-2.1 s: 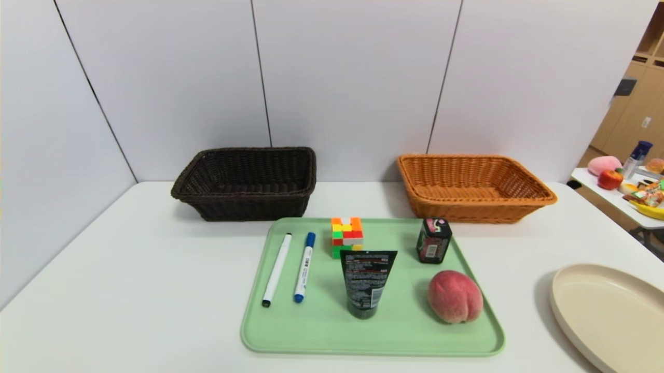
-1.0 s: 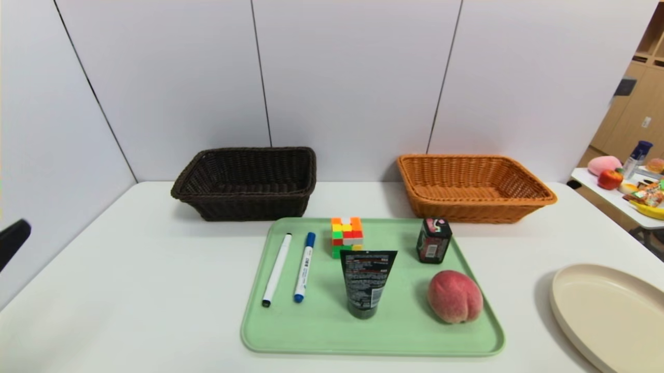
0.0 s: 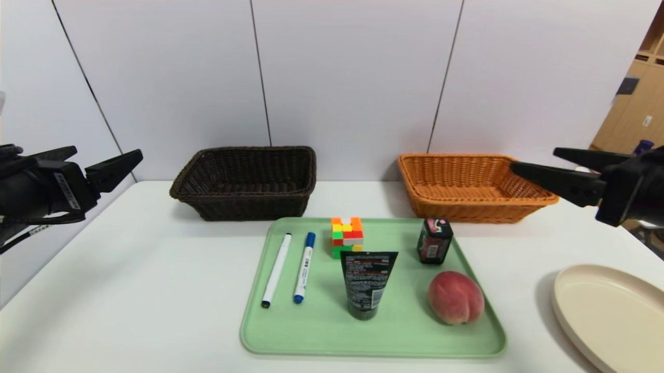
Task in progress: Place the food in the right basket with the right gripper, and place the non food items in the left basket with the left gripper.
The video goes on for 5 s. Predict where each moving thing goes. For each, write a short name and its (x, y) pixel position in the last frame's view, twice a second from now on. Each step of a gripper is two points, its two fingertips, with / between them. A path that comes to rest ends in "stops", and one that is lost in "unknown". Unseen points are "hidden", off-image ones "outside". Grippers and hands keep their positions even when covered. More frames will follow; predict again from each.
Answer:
peach: (455, 296) (455, 296) (455, 296) (455, 296) (455, 296) (456, 296) (457, 293) (469, 249) (495, 164) (508, 157) (513, 159)
left gripper: (141, 153)/(76, 149) (142, 160)/(76, 153) (142, 165)/(75, 158) (141, 169)/(75, 160) (140, 168)/(74, 160) (139, 168)/(72, 160) (138, 168)/(71, 160) (138, 170)/(72, 162) (139, 171)/(72, 162) (141, 173)/(76, 165) (143, 175)/(78, 167)
right gripper: (511, 166)/(554, 151) (467, 225)/(508, 207) (456, 275)/(494, 248) (447, 304)/(478, 273) (429, 309)/(464, 275) (426, 307)/(458, 275) (430, 304)/(458, 275) (438, 259)/(469, 234) (459, 169)/(491, 154) (477, 160)/(505, 147) (487, 157)/(510, 147)

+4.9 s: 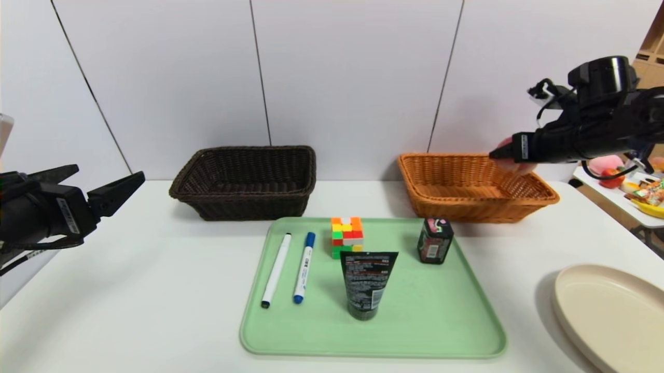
peach: (516, 156) (498, 172) (488, 183) stops
left gripper: (143, 175)/(78, 167) (145, 177)/(80, 170) (146, 179)/(81, 171) (144, 177)/(78, 170) (143, 180)/(77, 172) (144, 188)/(78, 180) (142, 192)/(76, 184) (141, 196)/(75, 188) (139, 199)/(72, 191) (137, 201)/(70, 192) (135, 202)/(68, 194)
right gripper: (489, 155)/(513, 145) (475, 170)/(497, 159) (468, 182)/(490, 171) (468, 180)/(494, 166) (458, 166)/(489, 152) (432, 137)/(468, 127) (430, 168)/(473, 156) (428, 199)/(478, 185) (422, 221)/(475, 207) (413, 234)/(464, 224) (405, 245)/(454, 238)

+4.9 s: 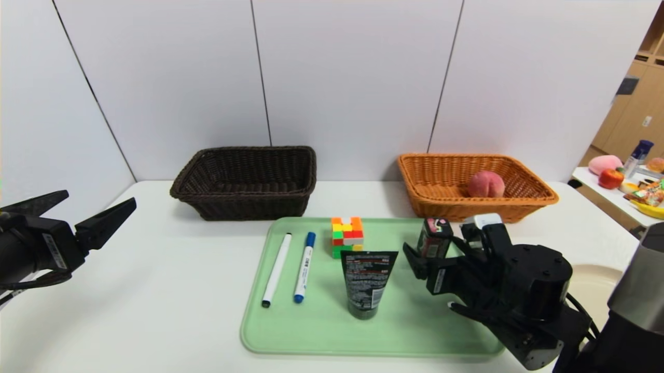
black gum box: (435, 240) (433, 240) (431, 240) (430, 239) (439, 223) (453, 191) (461, 157) (466, 134) (458, 152) (451, 170) (449, 180)
left gripper: (135, 202)/(67, 194) (135, 205)/(68, 196) (136, 207)/(69, 198) (136, 209)/(70, 200) (138, 210)/(71, 200) (139, 210)/(73, 201) (139, 210)/(73, 202) (139, 211)/(73, 202) (141, 213)/(76, 204) (144, 213)/(79, 205) (146, 214)/(82, 206)
right gripper: (405, 246)/(454, 238) (406, 244)/(449, 238) (408, 242)/(444, 238) (409, 241)/(441, 238) (415, 226)/(451, 223) (427, 195)/(466, 193) (438, 163)/(473, 159) (446, 140)/(477, 136) (439, 157)/(468, 152) (433, 171)/(461, 166) (432, 179)/(460, 174)

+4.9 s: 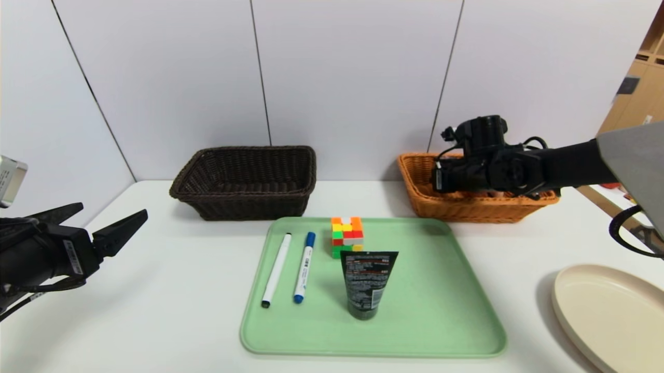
right gripper: (433, 179)/(460, 174) (432, 179)/(460, 174) (431, 179)/(462, 173) (427, 178)/(465, 169) (429, 164)/(471, 153) (456, 141)/(500, 134) (529, 175)/(590, 170) (573, 225)/(640, 214) (540, 248)/(590, 226) (468, 251)/(491, 218) (417, 268)/(424, 223)

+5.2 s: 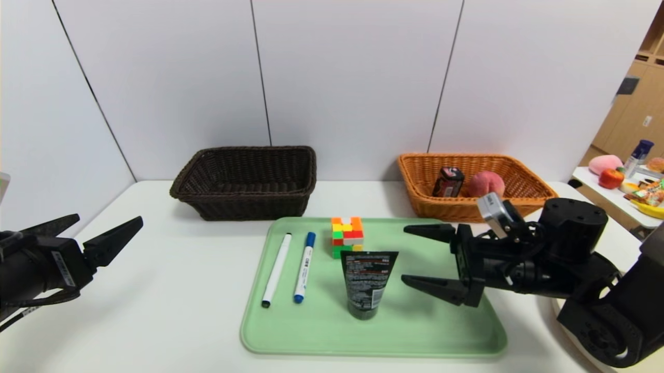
black face wash tube: (366, 282) (366, 282) (366, 282) (366, 282) (366, 282) (357, 236) (347, 191) (337, 148) (322, 149) (307, 150) (293, 156)
right gripper: (402, 278)/(404, 228) (380, 288)/(381, 238) (356, 297)/(357, 243) (350, 304)/(352, 251) (348, 291)/(350, 268) (339, 243)/(347, 226) (330, 196)/(345, 184) (321, 152)/(341, 145) (307, 155)/(327, 149) (294, 159)/(313, 152) (281, 162)/(304, 155)

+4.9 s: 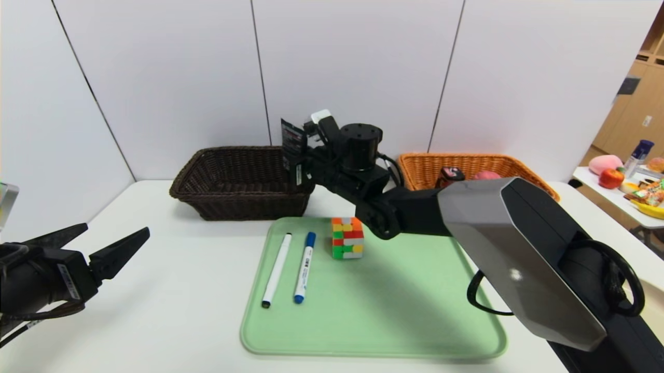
black face wash tube: (295, 153) (282, 176) (254, 189) (254, 189) (254, 189) (254, 189) (254, 189) (254, 189) hidden hidden hidden
left gripper: (148, 231)/(86, 226) (149, 230)/(87, 226) (149, 223)/(87, 220) (153, 219)/(92, 216) (157, 216)/(97, 212) (179, 208)/(122, 203) (239, 188)/(189, 180) (288, 225)/(255, 200) (312, 246)/(280, 222) (303, 248)/(275, 227) (304, 247)/(278, 227)
right gripper: (283, 163)/(304, 155) (270, 158)/(305, 148) (280, 138)/(312, 123) (387, 136)/(434, 121) (494, 134)/(556, 118) (567, 155)/(637, 142) (586, 200)/(654, 194) (588, 229)/(648, 222) (585, 238)/(642, 227) (582, 245)/(639, 229) (581, 248)/(638, 230)

